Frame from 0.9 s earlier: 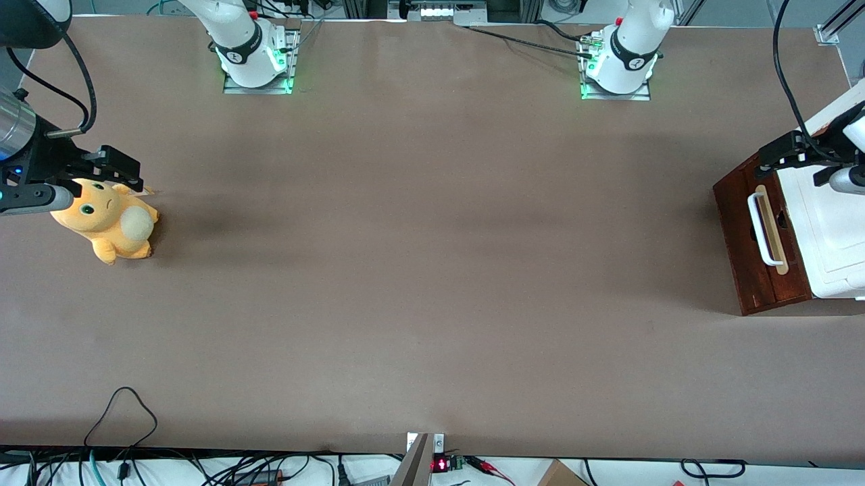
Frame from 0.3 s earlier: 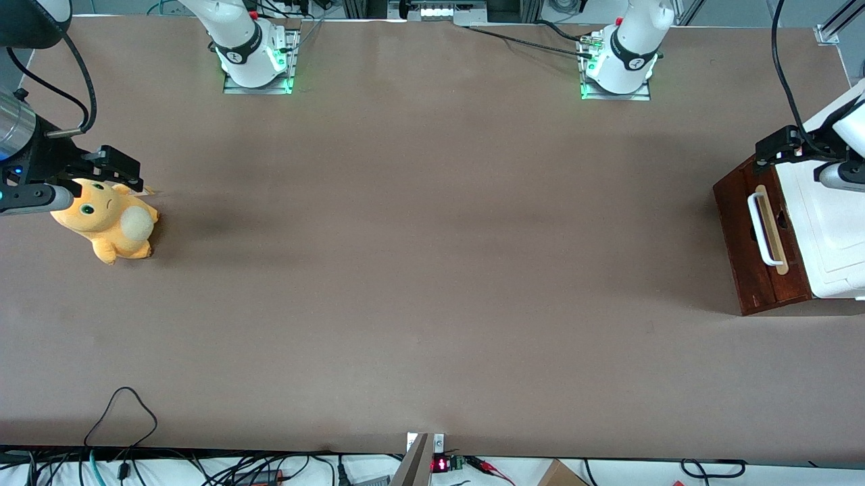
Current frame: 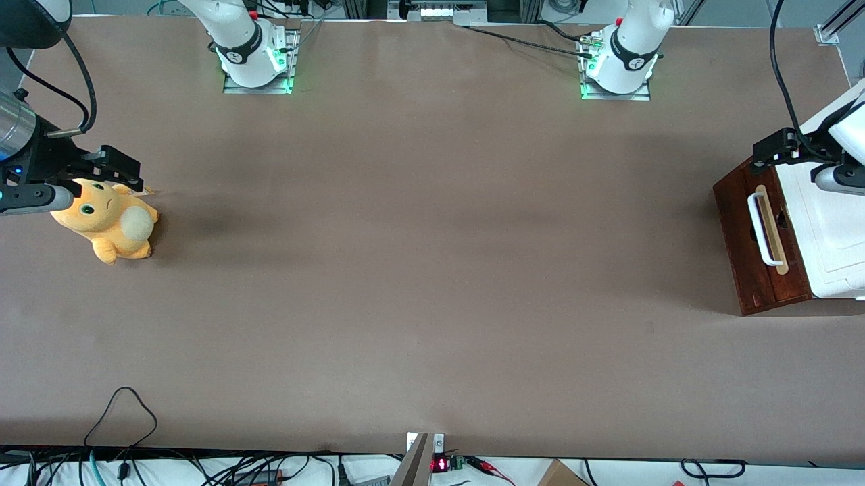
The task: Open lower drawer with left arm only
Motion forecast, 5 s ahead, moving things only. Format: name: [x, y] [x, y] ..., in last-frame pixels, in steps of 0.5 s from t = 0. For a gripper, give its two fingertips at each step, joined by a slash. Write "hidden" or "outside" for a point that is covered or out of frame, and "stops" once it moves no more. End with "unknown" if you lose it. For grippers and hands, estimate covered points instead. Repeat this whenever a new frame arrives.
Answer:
gripper: [753, 170]/[810, 178] [743, 186]/[798, 193] [726, 216]/[777, 221] [728, 223]/[781, 213] [724, 218]/[765, 203] [732, 230]/[764, 217] [743, 234]/[767, 221] [763, 233]/[779, 225] [767, 233]/[777, 228] stops

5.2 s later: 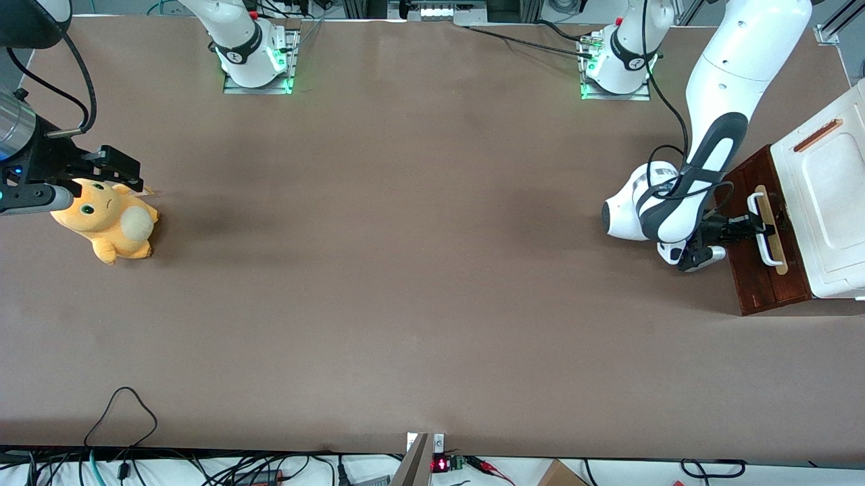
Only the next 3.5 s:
wooden drawer with white handle: [795, 227] [772, 229] [755, 231] stops
gripper: [769, 233]/[775, 231] [741, 237]/[747, 235] [717, 244]/[725, 241] [693, 251]/[725, 240] [661, 238]/[708, 228] [675, 213]/[728, 206] [700, 194]/[754, 190] [711, 186]/[766, 184]

